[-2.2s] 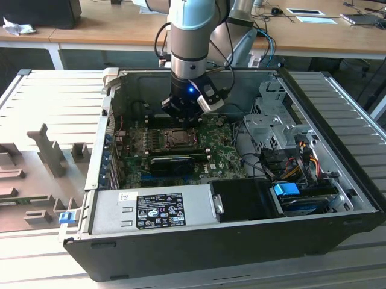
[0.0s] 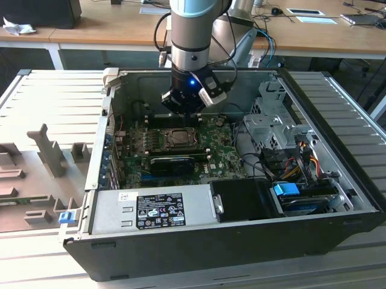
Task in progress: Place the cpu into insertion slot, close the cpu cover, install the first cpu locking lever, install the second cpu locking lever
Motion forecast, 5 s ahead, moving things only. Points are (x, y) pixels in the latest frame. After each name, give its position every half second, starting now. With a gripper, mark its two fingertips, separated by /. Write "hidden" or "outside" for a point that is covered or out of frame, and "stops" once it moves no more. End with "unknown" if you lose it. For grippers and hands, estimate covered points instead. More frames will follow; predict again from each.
gripper: (188, 124)/(188, 124) (188, 118)/(188, 118) (188, 122)/(188, 122) (188, 126)/(187, 126) (188, 130)/(188, 130) (188, 133)/(188, 133) (188, 136)/(188, 136) (188, 138)/(187, 138) (187, 141)/(187, 141) (180, 142)/(180, 142) (177, 145)/(177, 145)

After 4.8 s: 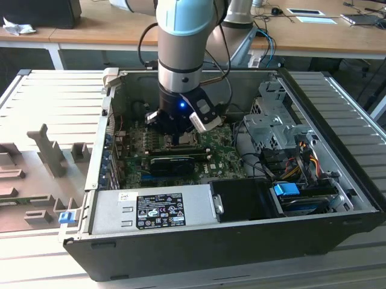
gripper: (177, 144)/(177, 144) (177, 147)/(177, 147) (174, 146)/(174, 146) (172, 148)/(172, 148) (170, 148)/(170, 148) (169, 149)/(168, 149) (168, 149)/(168, 150) (168, 148)/(167, 149) (167, 149)/(167, 149) (167, 148)/(166, 148) (166, 143)/(166, 144)

